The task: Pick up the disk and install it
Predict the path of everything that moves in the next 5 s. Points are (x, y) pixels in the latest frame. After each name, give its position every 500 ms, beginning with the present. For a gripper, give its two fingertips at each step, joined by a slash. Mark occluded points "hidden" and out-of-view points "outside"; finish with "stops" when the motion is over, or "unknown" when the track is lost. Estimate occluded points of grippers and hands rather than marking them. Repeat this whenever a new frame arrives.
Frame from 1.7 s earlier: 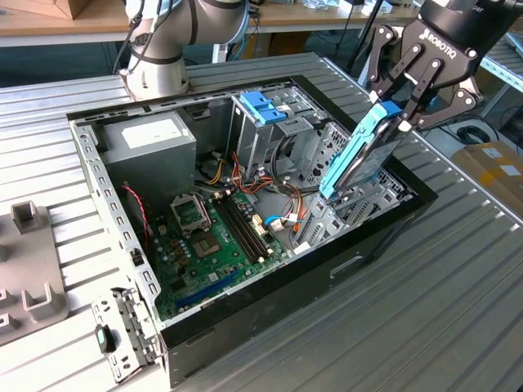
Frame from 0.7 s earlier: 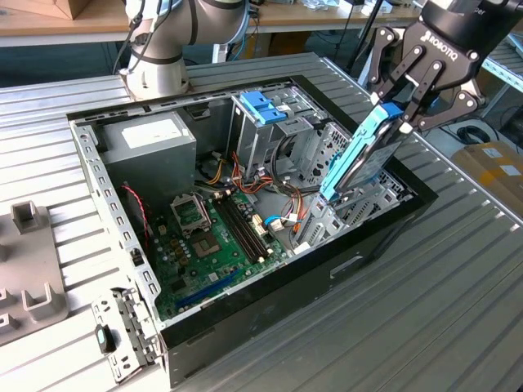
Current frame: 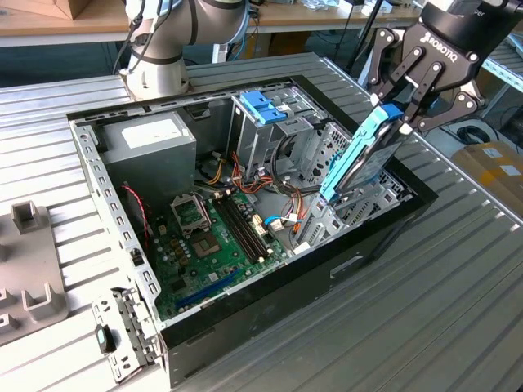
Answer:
hard disk in blue caddy: (373, 146) (373, 147) (373, 147) (373, 148) (373, 149) (373, 149) (373, 153) (373, 157) (372, 160) stops
gripper: (374, 125)/(388, 140) (373, 126)/(388, 140) (373, 126)/(388, 141) (373, 127)/(388, 142) (373, 129)/(388, 143) (375, 128)/(390, 143) (376, 129)/(391, 144) (376, 144)/(391, 159) stops

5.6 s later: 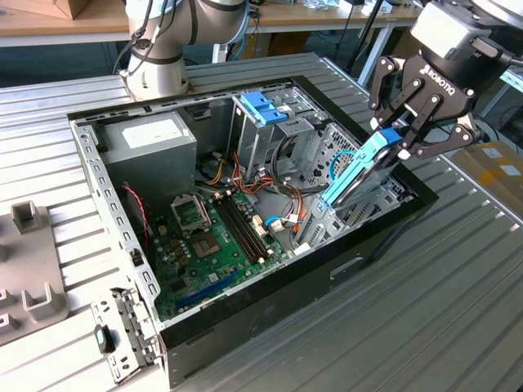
hard disk in blue caddy: (372, 165) (371, 166) (371, 166) (371, 166) (364, 174) (364, 173) (362, 176) (356, 185) (350, 193) (344, 202) (337, 210)
gripper: (375, 149)/(390, 164) (375, 150)/(389, 165) (374, 151)/(389, 166) (374, 151)/(389, 166) (371, 147)/(393, 169) (372, 147)/(393, 169) (376, 140)/(398, 163) (376, 139)/(398, 162) (376, 139)/(399, 162) (377, 138)/(399, 161) (381, 145)/(392, 156)

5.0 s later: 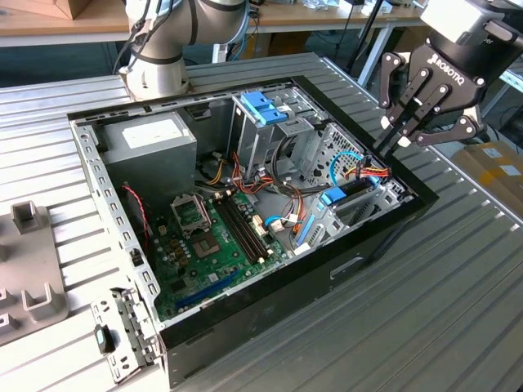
gripper: (381, 145)/(392, 156) (386, 151)/(386, 151) (388, 151)/(388, 151) (391, 151)/(392, 151) (395, 149)/(395, 149) (397, 145)/(397, 145) (398, 140)/(398, 140) (401, 135)/(402, 135) (406, 134)/(406, 134) stops

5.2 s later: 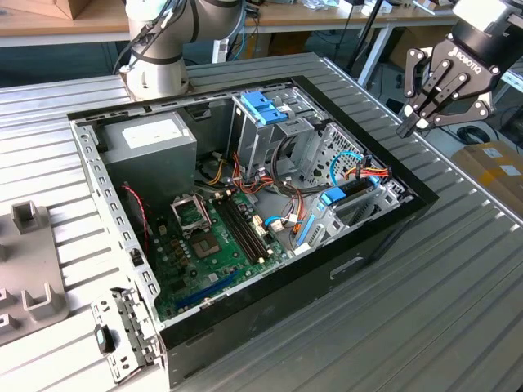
gripper: (406, 134)/(406, 134) (404, 133)/(408, 136) (399, 126)/(415, 142) (396, 122)/(419, 144) (396, 123)/(419, 144) (396, 125)/(419, 146) (396, 127)/(420, 148) (396, 130)/(419, 150) (396, 133)/(420, 153) (396, 136)/(420, 157) (396, 139)/(420, 159)

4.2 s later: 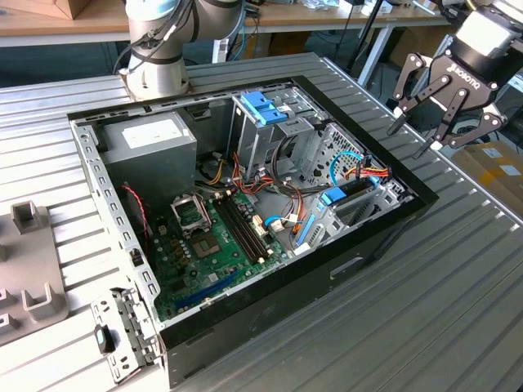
gripper: (396, 134)/(420, 155) (396, 137)/(420, 158) (396, 140)/(420, 160) (397, 142)/(420, 162) (397, 144)/(421, 165) (400, 148)/(424, 169) (403, 152)/(428, 173) (404, 152)/(428, 173) (405, 152)/(429, 173) (408, 151)/(433, 172) (409, 151)/(434, 171)

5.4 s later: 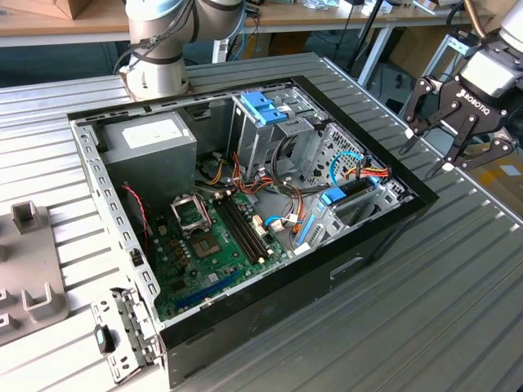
gripper: (408, 152)/(433, 172) (405, 155)/(429, 176) (402, 158)/(426, 178) (399, 161)/(423, 181) (398, 162)/(421, 183) (396, 164)/(419, 184) (395, 166)/(418, 186) (391, 165)/(413, 185) (386, 162)/(409, 182) stops

